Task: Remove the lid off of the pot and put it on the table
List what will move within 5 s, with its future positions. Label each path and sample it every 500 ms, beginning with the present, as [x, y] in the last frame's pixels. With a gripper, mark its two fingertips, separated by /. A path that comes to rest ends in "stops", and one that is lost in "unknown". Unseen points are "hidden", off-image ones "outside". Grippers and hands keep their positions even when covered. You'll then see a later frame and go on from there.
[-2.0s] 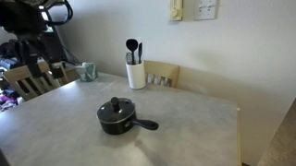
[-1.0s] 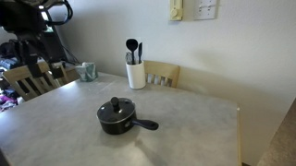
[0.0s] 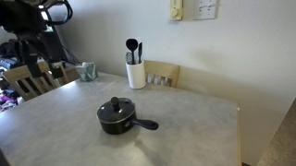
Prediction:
gripper: [60, 77]/[40, 77] [60, 77]/[40, 77] [60, 77]/[40, 77] [59, 77]/[39, 77] [62, 73]/[45, 74] [73, 83]/[56, 82] [80, 85]/[60, 84] [106, 94]/[81, 93] [108, 96]/[81, 96] [117, 100]/[89, 104] [120, 101]/[96, 104]

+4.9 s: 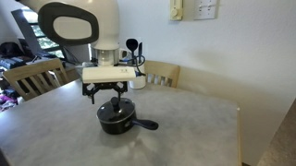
glass lid with black knob: [116, 110] [116, 110] [116, 109] [117, 108] [117, 108] [118, 108] [118, 107] [107, 101] [96, 95] [93, 91] [94, 94]
gripper: [118, 101]/[95, 104] [118, 102]/[95, 105] [122, 100]/[102, 106] [126, 100]/[107, 108] [125, 101]/[107, 108] [125, 101]/[114, 106] [122, 102]/[114, 105] [115, 96]/[106, 99] [102, 90]/[94, 92] [94, 84]/[86, 85] [101, 93]/[95, 94]

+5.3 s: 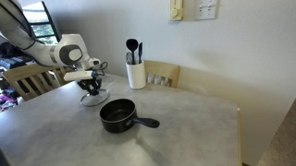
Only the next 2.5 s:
glass lid with black knob: [94, 97] [88, 99] [88, 101] [90, 101] [93, 100] [95, 100]
gripper: [98, 94]/[92, 94] [92, 96]/[85, 96] [91, 98]/[85, 98] [100, 97]/[92, 97] [103, 88]/[90, 89] [102, 79]/[88, 80]

